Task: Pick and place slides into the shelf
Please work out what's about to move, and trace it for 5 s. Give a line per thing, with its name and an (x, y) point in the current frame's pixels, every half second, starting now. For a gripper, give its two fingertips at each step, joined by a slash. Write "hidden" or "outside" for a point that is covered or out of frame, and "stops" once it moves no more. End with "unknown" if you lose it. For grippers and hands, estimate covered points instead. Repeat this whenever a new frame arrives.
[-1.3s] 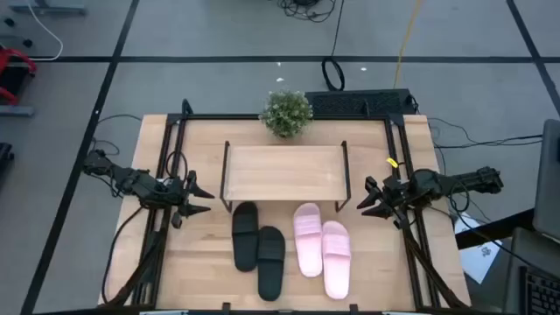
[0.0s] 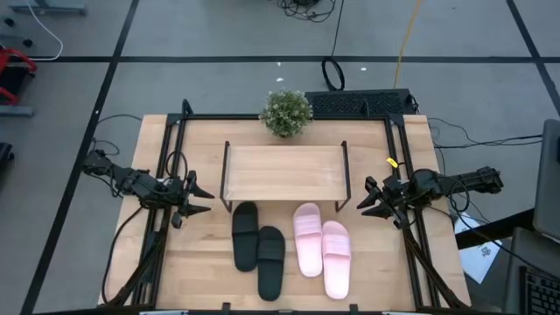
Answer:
robot's left gripper: (214, 198)/(211, 210) (214, 199)/(211, 210) (214, 198)/(211, 210) (214, 198)/(211, 210) (205, 185)/(199, 195) (195, 180)/(185, 186) (184, 180)/(172, 189) (214, 222)/(203, 237) (235, 277)/(237, 290) (232, 257)/(238, 269) (240, 239)/(246, 251)
robot's right gripper: (360, 216)/(356, 211) (360, 216)/(356, 211) (360, 215)/(356, 210) (410, 169)/(403, 165) (420, 161)/(413, 155) (421, 166)/(415, 159) (420, 165)/(414, 158) (422, 165)/(415, 158) (421, 165)/(412, 160) (414, 168)/(406, 162) (399, 174)/(392, 168)

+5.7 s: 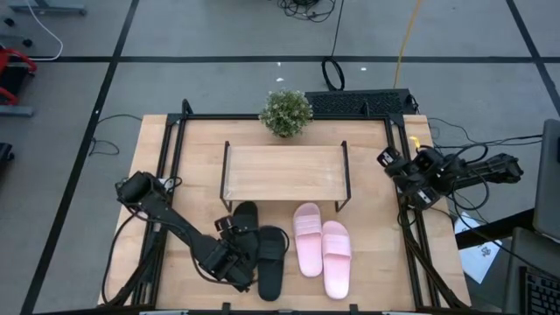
robot's left gripper: (243, 233)/(247, 244) (245, 225)/(250, 236) (245, 222)/(249, 232) (244, 223)/(249, 233) (243, 229)/(248, 239) (244, 227)/(249, 237) (239, 225)/(244, 234) (243, 226)/(248, 235) (241, 224)/(247, 233) (244, 230)/(245, 230) (238, 232)/(238, 232)
robot's right gripper: (393, 176)/(387, 170) (389, 178)/(384, 171) (389, 178)/(384, 171) (386, 180)/(381, 173) (377, 184)/(372, 177) (371, 187)/(367, 180) (365, 190)/(361, 184) stops

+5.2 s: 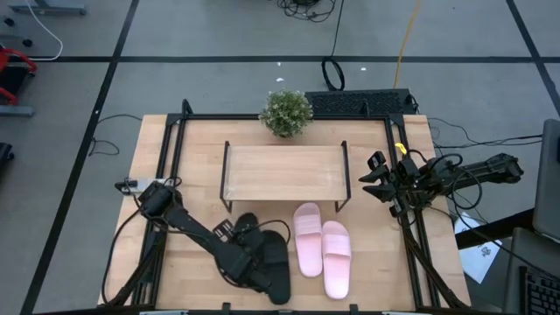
black slide sandal: (248, 248) (251, 270) (253, 271) (260, 213) (266, 153) (259, 142) (255, 132) (253, 141) (255, 168) (251, 160) (247, 162)
robot's left gripper: (240, 238)/(240, 238) (239, 257)/(239, 257) (250, 268)/(250, 268) (263, 186)/(263, 186) (258, 133)/(258, 133) (250, 125)/(250, 125) (245, 118)/(245, 118) (247, 128)/(247, 128) (245, 155)/(245, 155) (243, 138)/(243, 138) (240, 147)/(240, 147)
robot's right gripper: (363, 187)/(360, 180) (363, 187)/(360, 180) (364, 186)/(360, 180) (361, 169)/(359, 163) (360, 158)/(360, 153) (361, 153)/(361, 148) (360, 153)/(360, 148) (360, 153)/(360, 148) (360, 149)/(361, 145) stops

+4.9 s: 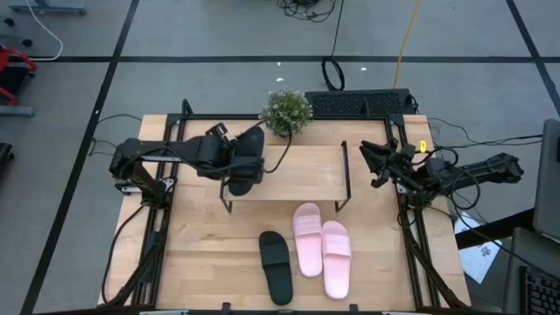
black slide sandal: (247, 161) (250, 164) (254, 166) (253, 167) (253, 169) (255, 174) (257, 178) (258, 173) (258, 154) (259, 144) (261, 142)
robot's left gripper: (240, 147)/(240, 147) (245, 151)/(245, 151) (249, 154)/(249, 154) (248, 154)/(248, 154) (247, 155)/(247, 155) (248, 157)/(248, 157) (251, 166)/(251, 166) (253, 166)/(253, 166) (251, 141)/(251, 141) (252, 131)/(252, 131) (255, 131)/(255, 131)
robot's right gripper: (360, 146)/(361, 142) (353, 149)/(355, 145) (353, 150)/(355, 145) (352, 150)/(354, 146) (348, 158)/(350, 153) (347, 159)/(348, 154) (335, 167)/(335, 161) (306, 172)/(305, 164) (298, 159)/(300, 146) (270, 153)/(275, 137) (270, 143)/(278, 128)

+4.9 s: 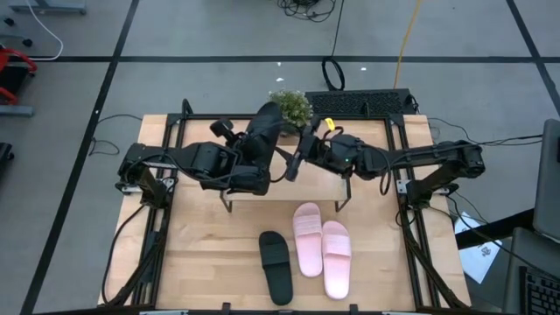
black slide sandal: (260, 142) (267, 141) (266, 138) (267, 141) (273, 142) (275, 142) (276, 143) (275, 161) (275, 156) (261, 159) (247, 163)
robot's left gripper: (253, 131)/(253, 131) (259, 129)/(259, 129) (258, 126)/(258, 126) (259, 130)/(259, 130) (266, 136)/(266, 136) (266, 137)/(266, 137) (260, 153)/(261, 155) (231, 154)/(231, 154) (211, 152)/(211, 152) (193, 154)/(193, 154) (185, 150)/(185, 151)
robot's right gripper: (270, 143)/(278, 128) (270, 143)/(278, 128) (270, 142)/(278, 126) (271, 141)/(278, 126) (276, 133)/(285, 119) (277, 129)/(278, 128) (280, 129)/(280, 129) (284, 142)/(285, 142) (288, 141)/(288, 141) (255, 144)/(255, 144) (252, 150)/(252, 150)

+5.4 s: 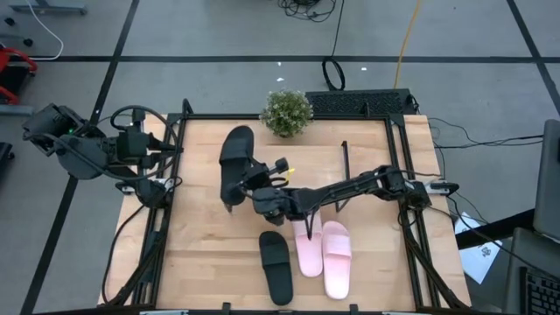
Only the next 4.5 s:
robot's right gripper: (247, 152)/(247, 152) (249, 152)/(249, 152) (251, 152)/(251, 152) (250, 153)/(250, 153) (253, 153)/(253, 153) (252, 155)/(252, 155) (250, 155)/(250, 155) (248, 155)/(248, 155) (248, 160)/(248, 160) (247, 163)/(247, 163)

